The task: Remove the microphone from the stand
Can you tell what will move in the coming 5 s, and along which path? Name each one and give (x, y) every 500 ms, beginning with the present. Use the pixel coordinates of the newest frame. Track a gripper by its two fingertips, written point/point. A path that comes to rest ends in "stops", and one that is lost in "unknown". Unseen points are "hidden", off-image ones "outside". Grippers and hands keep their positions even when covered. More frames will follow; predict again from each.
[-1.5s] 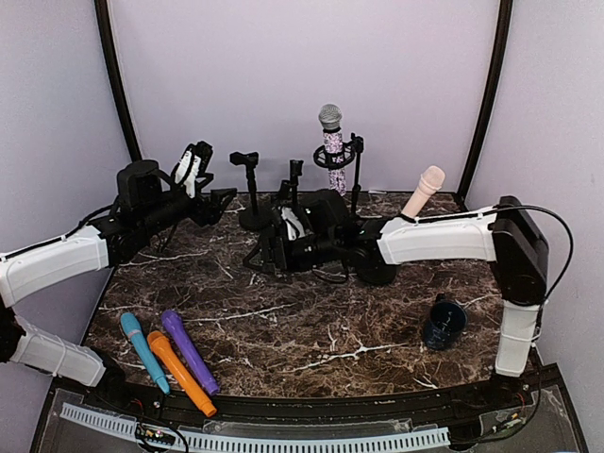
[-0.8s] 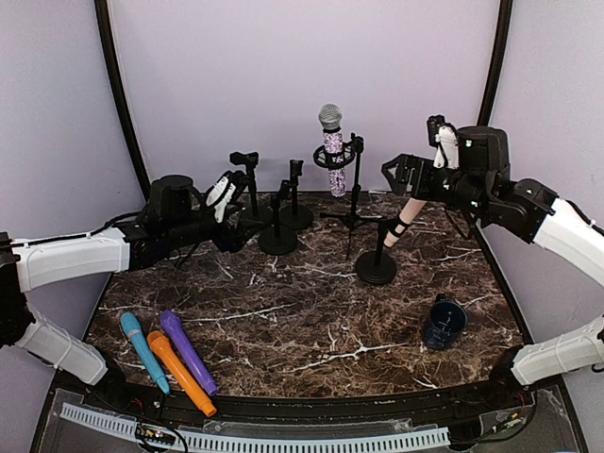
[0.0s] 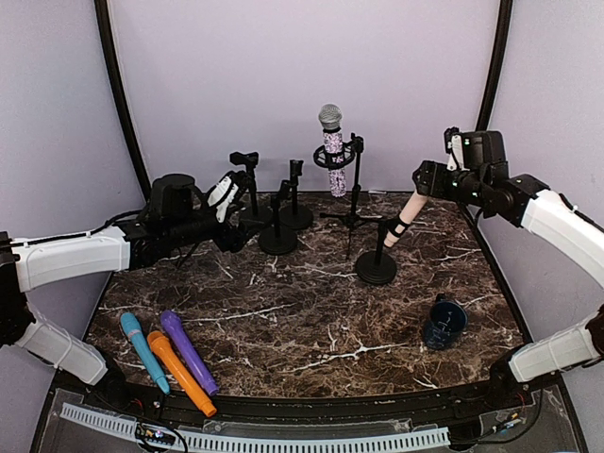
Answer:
pale pink microphone: (413, 207) (407, 217) (402, 228) (356, 244) (336, 251) (334, 250) (334, 249) (335, 248) (338, 247) (340, 246) (343, 244)
black round-base microphone stand: (379, 253) (373, 268) (367, 283) (325, 305) (308, 312) (308, 312) (308, 310) stops
robot's left gripper: (244, 205)/(262, 226) (245, 206)/(264, 227) (248, 208)/(267, 229) (287, 240)/(298, 266) (298, 256)/(305, 283) (305, 265)/(313, 294) (303, 270)/(310, 286) (306, 278)/(309, 285) (307, 277)/(311, 284) (308, 276)/(311, 283) (311, 273)/(314, 280)
robot's right gripper: (415, 175)/(443, 181) (416, 177)/(432, 181) (407, 191)/(421, 193) (351, 211)/(363, 208) (332, 219)/(345, 214) (330, 217)/(343, 213) (330, 217)/(343, 212) (330, 217)/(343, 211) (336, 215)/(346, 210) (340, 212)/(351, 209) (346, 206)/(359, 206)

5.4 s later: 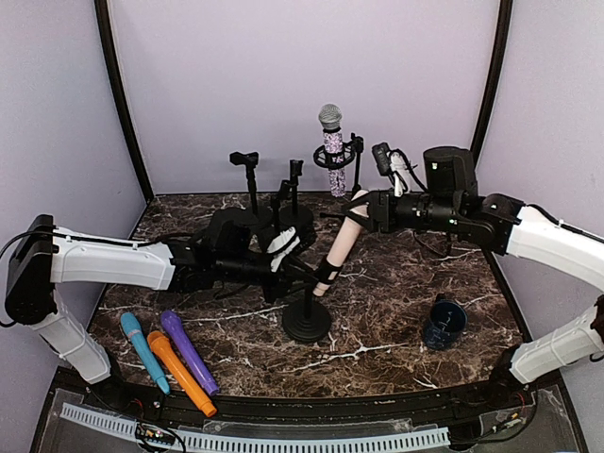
pale pink microphone: (344, 242) (347, 240) (349, 238) (350, 238) (349, 238) (351, 236) (354, 234) (357, 232) (359, 230) stops
robot's right gripper: (344, 208)/(357, 206) (347, 210)/(355, 206) (352, 206)/(363, 205) (356, 201)/(369, 202) (353, 202)/(364, 201) (355, 202)/(366, 200) (358, 198)/(371, 199) (362, 195)/(376, 197) (364, 194)/(375, 194) (365, 193)/(376, 193) (368, 185)/(381, 188)

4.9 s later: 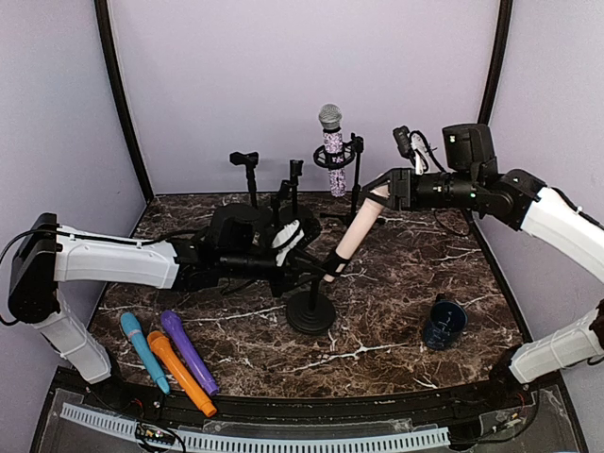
pale pink microphone: (361, 227) (362, 222) (368, 217) (380, 178) (379, 190) (382, 214) (370, 229) (323, 285) (278, 321) (250, 332) (234, 335)
black round-base microphone stand: (314, 295) (315, 293) (318, 293) (307, 299) (241, 252) (232, 226) (236, 221) stops
robot's left gripper: (318, 265)/(321, 272) (318, 262)/(322, 270) (319, 263)/(322, 271) (306, 270)/(309, 278) (234, 218)/(240, 222) (227, 201)/(233, 204) (229, 198)/(235, 199) (222, 193)/(240, 198) (189, 168)/(211, 174) (187, 177)/(208, 185) (187, 178)/(209, 187)
robot's right gripper: (366, 189)/(379, 191) (369, 183)/(383, 186) (373, 181)/(383, 180) (397, 139)/(404, 138) (392, 156)/(400, 155) (396, 180)/(404, 179) (386, 189)/(393, 189) (325, 248)/(332, 248) (269, 284)/(277, 286) (241, 298)/(250, 301) (227, 295)/(243, 301)

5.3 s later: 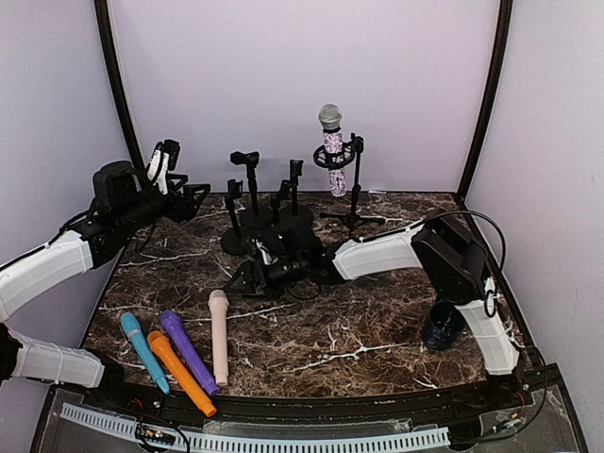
glittery microphone with silver head: (333, 150) (333, 150) (333, 150) (333, 150) (333, 150) (335, 148) (335, 154) (323, 165) (320, 167) (306, 178) (302, 180)
black tripod microphone stand: (352, 195) (352, 195) (352, 195) (352, 195) (352, 195) (351, 195) (352, 203) (344, 217) (342, 222) (336, 232) (334, 233)
robot's right gripper: (226, 291)/(244, 296) (261, 237)/(282, 236) (355, 186)/(377, 190) (358, 179)/(374, 178) (352, 175)/(360, 174) (353, 170)/(355, 169) (357, 179)/(360, 179) (353, 195)/(356, 196) (354, 203)/(357, 204) (340, 209)/(350, 212) (328, 221)/(360, 228)

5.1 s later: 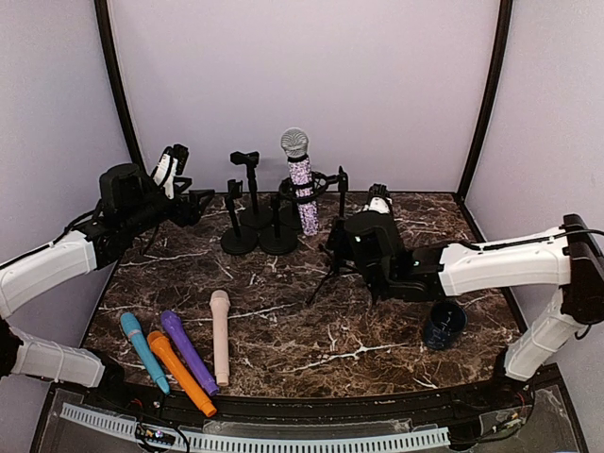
black tripod microphone stand: (333, 233) (333, 233) (333, 233) (333, 233) (333, 233) (333, 233) (332, 235) (332, 245) (328, 248) (321, 252) (319, 253)
robot's left gripper: (192, 182)/(214, 193) (194, 182)/(216, 194) (200, 183)/(222, 197) (200, 183)/(223, 198) (201, 183)/(223, 198) (201, 183)/(223, 199) (201, 183)/(223, 200) (202, 185)/(224, 201) (204, 187)/(226, 204) stops
robot's right gripper: (335, 220)/(369, 228) (370, 214)/(397, 225) (352, 208)/(366, 218) (360, 218)/(365, 218) (348, 200)/(352, 194) (337, 211)/(339, 206) (333, 207)/(334, 204) (333, 221)/(336, 218) (331, 214)/(335, 213) (320, 224)/(325, 223) (308, 235)/(343, 225)

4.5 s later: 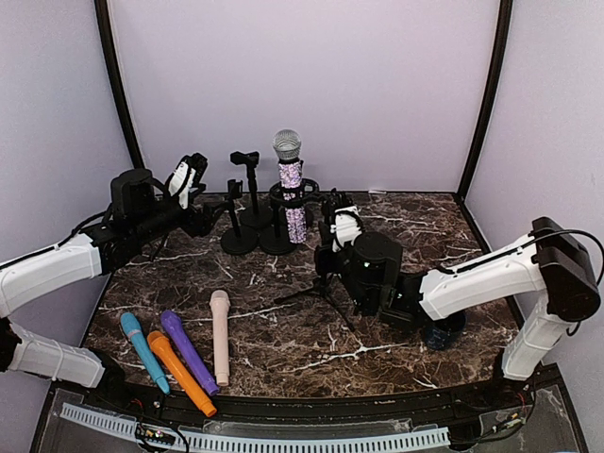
robot's right gripper: (320, 224)/(325, 223) (310, 235)/(345, 225) (345, 234)/(367, 228) (334, 246)/(340, 243) (335, 255)/(340, 251) (333, 261)/(336, 257) (333, 260)/(334, 259) (334, 263)/(336, 260) (329, 266)/(332, 262) stops

